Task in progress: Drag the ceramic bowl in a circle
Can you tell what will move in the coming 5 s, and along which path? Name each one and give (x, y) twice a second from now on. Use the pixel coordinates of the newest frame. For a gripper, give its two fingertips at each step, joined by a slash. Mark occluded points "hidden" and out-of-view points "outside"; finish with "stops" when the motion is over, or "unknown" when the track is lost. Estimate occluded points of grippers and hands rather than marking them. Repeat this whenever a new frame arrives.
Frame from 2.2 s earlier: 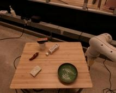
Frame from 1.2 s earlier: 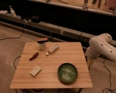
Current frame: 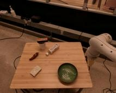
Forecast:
green ceramic bowl: (68, 73) (68, 73) (68, 73) (68, 73) (68, 73) (68, 73) (68, 73) (68, 73) (68, 73) (69, 72) (79, 67)
robot's right gripper: (90, 66)/(87, 55) (92, 68)/(84, 58) (95, 70)/(84, 62) (96, 70)/(84, 63) (93, 68)/(81, 63) (90, 67)/(79, 63) (85, 68)/(75, 65) (82, 71)/(72, 69) (80, 74)/(71, 71) (79, 73)/(76, 72) (89, 71)/(88, 70)

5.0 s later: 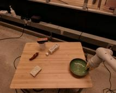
green ceramic bowl: (79, 67) (82, 60) (73, 56) (64, 60) (63, 69) (71, 73) (80, 73) (83, 66) (79, 61) (72, 59) (68, 59)
robot's right gripper: (89, 71)/(88, 70) (90, 65)/(89, 65) (81, 59)/(81, 59) (72, 60)/(72, 60) (73, 71)/(72, 71) (81, 76)/(80, 76) (89, 78)/(88, 78) (93, 70)/(92, 70) (89, 63)/(88, 63) (82, 60)/(81, 60) (76, 61)/(75, 61)

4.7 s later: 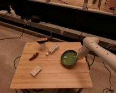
green ceramic bowl: (69, 58) (67, 60) (65, 60) (62, 64) (63, 68) (65, 72) (66, 75) (73, 74) (80, 68) (79, 61) (69, 59)
robot's right gripper: (79, 60)/(78, 60) (76, 61)/(75, 61) (75, 61)/(74, 61) (72, 64)/(71, 64) (73, 69)/(72, 69) (73, 70)/(72, 70) (77, 77)/(76, 77) (86, 80)/(85, 80) (93, 74)/(92, 73) (89, 64)/(88, 64) (78, 61)/(77, 61)

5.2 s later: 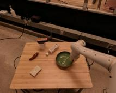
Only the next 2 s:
green ceramic bowl: (64, 60) (60, 70) (71, 77) (79, 71) (80, 62)
robot's right gripper: (73, 62)/(73, 62) (70, 71)/(69, 71) (82, 82)/(81, 82) (91, 74)/(90, 74) (87, 62)/(86, 62)

